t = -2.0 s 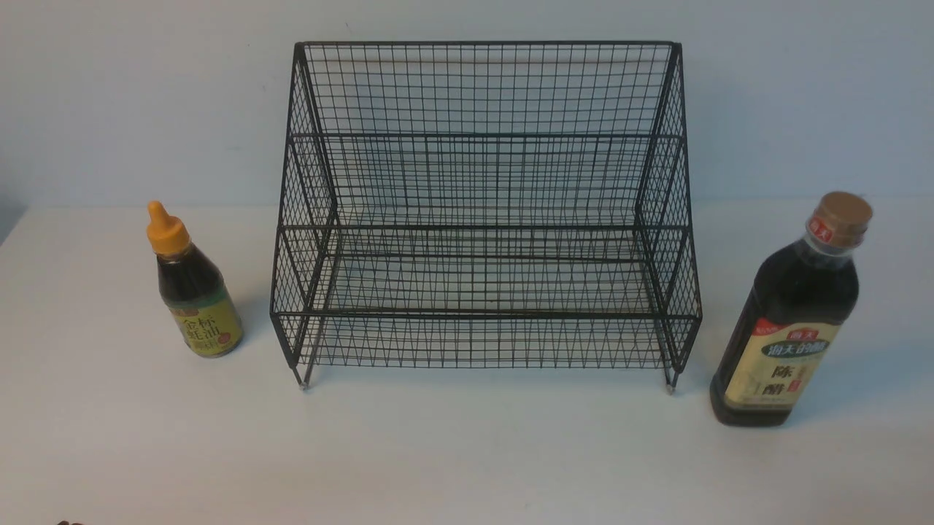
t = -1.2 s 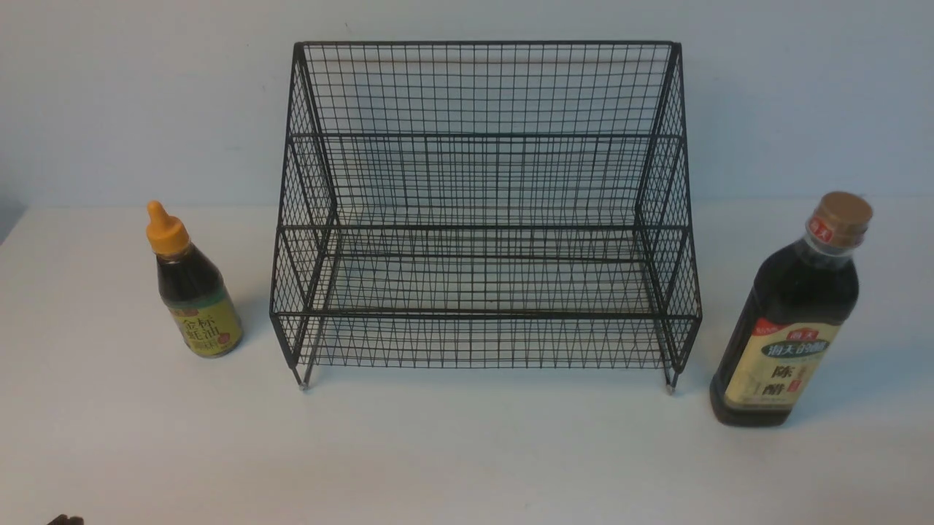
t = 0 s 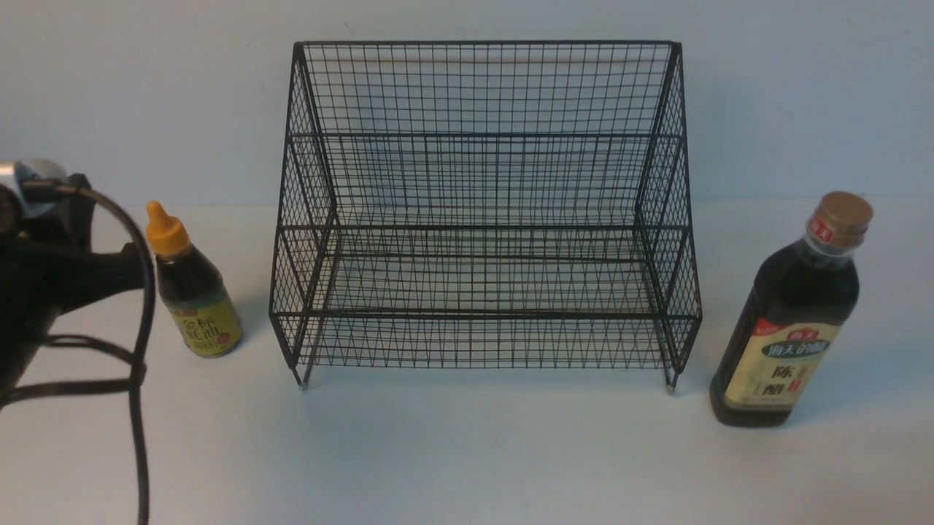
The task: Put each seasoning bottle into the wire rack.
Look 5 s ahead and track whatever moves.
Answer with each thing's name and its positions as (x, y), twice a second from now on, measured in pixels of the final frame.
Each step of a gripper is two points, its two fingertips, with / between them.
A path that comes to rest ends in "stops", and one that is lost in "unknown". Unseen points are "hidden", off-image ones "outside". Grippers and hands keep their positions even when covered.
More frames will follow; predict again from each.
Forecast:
small sauce bottle with orange cap: (194, 289) (194, 289) (184, 271) (166, 240) (149, 210) (248, 143) (321, 114) (341, 132) (351, 159) (362, 204) (367, 218)
robot's left gripper: (72, 186)/(85, 185) (114, 160)/(168, 153) (134, 203)/(184, 197) (157, 240)/(197, 237) (119, 146)/(162, 148) (212, 21)/(259, 30) (324, 53)/(363, 62) (335, 58)/(372, 66) (341, 81)/(378, 90) (360, 156)/(392, 165) (363, 169)/(394, 178)

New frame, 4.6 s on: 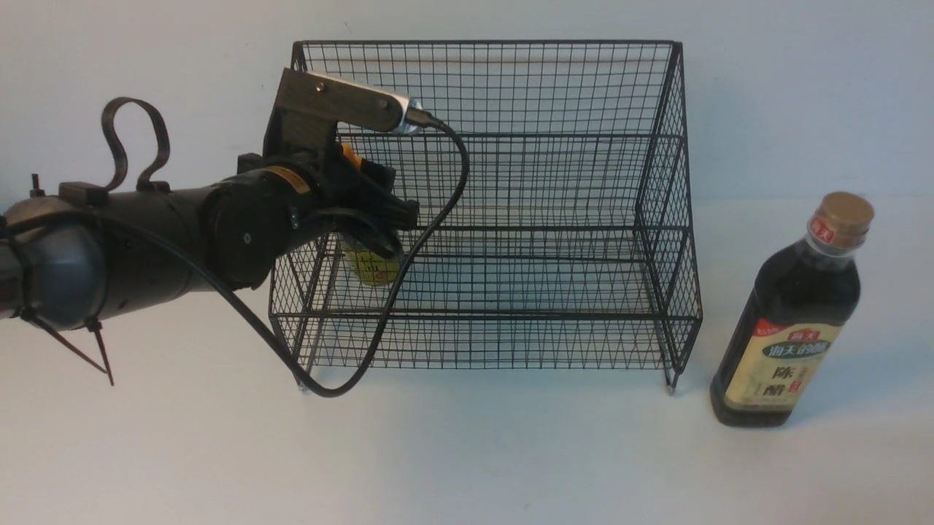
small sauce bottle with orange cap: (365, 213) (368, 219) (382, 226) stops
robot's left gripper: (363, 167)/(394, 175) (362, 166)/(395, 175) (342, 111)/(388, 125) (271, 50)/(271, 50) (130, 195)/(130, 195) (146, 363)/(146, 363) (149, 373)/(149, 373) (152, 383)/(152, 383) (147, 386)/(147, 386) stops
robot's right gripper: outside outside outside outside outside outside outside (870, 167)/(916, 161) (774, 192)/(859, 179) (800, 189)/(889, 178) (789, 215)/(874, 203)

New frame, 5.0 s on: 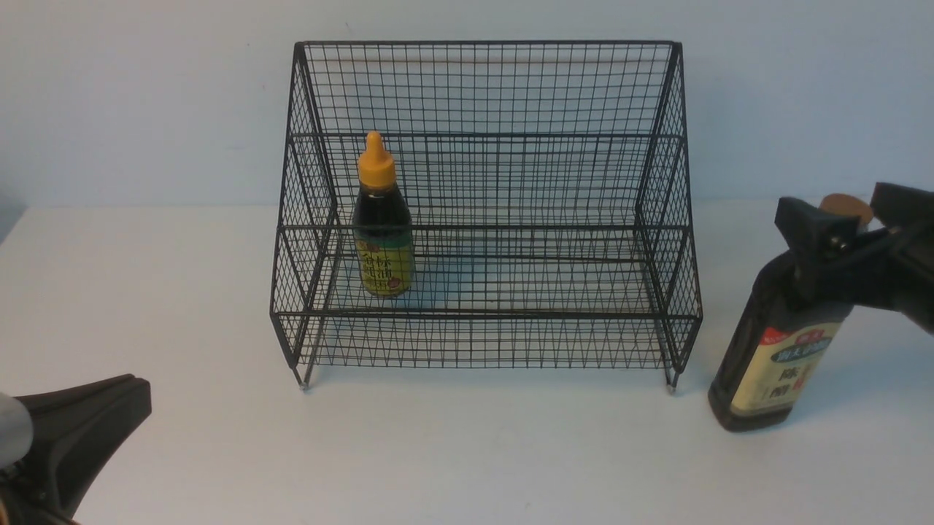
tall dark vinegar bottle: (788, 321) (795, 324) (830, 222) (772, 101) (698, 19) (640, 4) (639, 6) (638, 8) (660, 17) (649, 79) (636, 122)
robot's left gripper: (148, 393)/(148, 393) (148, 393)/(148, 393) (111, 444)/(111, 444) outside outside outside stops
robot's right gripper: (789, 215)/(874, 203) (803, 222)/(848, 217) (844, 85)/(894, 78) outside outside outside outside outside outside outside (628, 21)/(663, 17)

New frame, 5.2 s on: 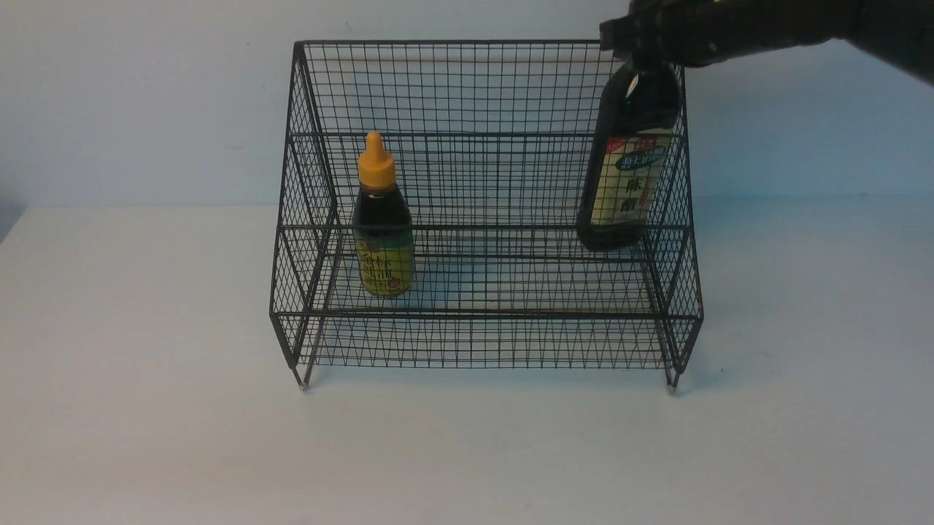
tall dark vinegar bottle: (632, 137) (619, 139) (610, 140) (610, 140) (610, 140) (609, 138) (604, 130) (607, 138) stops
robot's right gripper: (619, 41)/(654, 38) (607, 2)/outside outside (639, 89)/(639, 89) (606, 121)/(606, 121) (604, 119)/(604, 119) (603, 119)/(603, 119) (591, 119)/(591, 119) (576, 115)/(576, 115) (581, 106)/(581, 106) (585, 47)/(585, 47)

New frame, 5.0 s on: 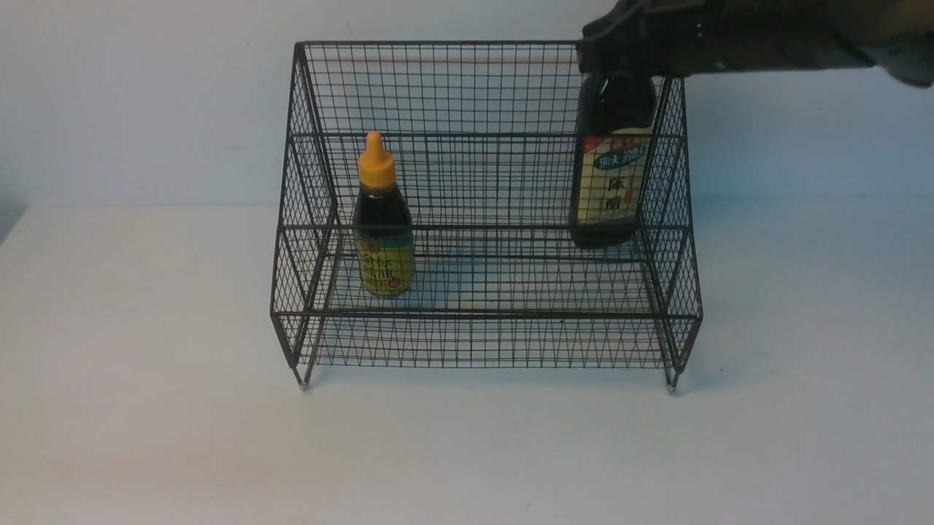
robot's right gripper: (594, 43)/(594, 43) (598, 111)/(598, 111) (590, 117)/(590, 117) (593, 107)/(593, 107) outside outside outside outside outside outside outside

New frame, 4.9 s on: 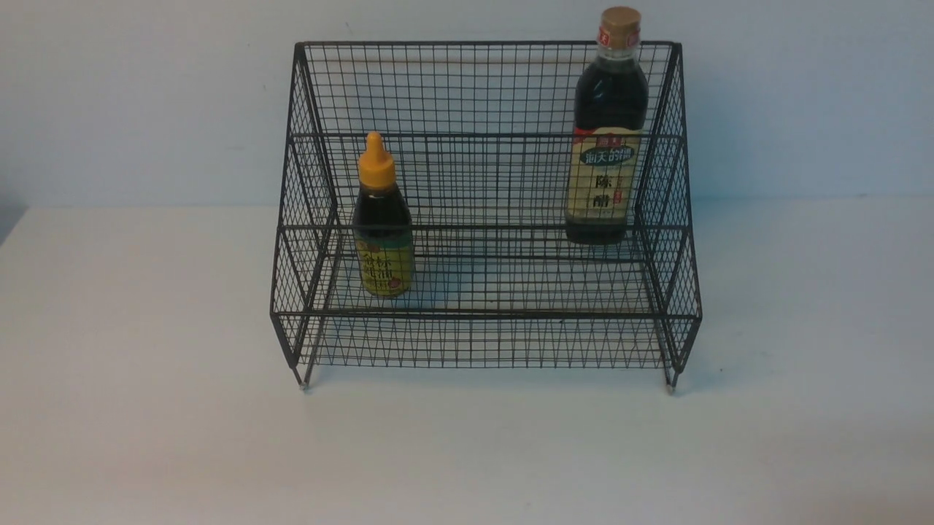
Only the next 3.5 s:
robot's left gripper: outside outside (33, 507)/(33, 507) outside stops

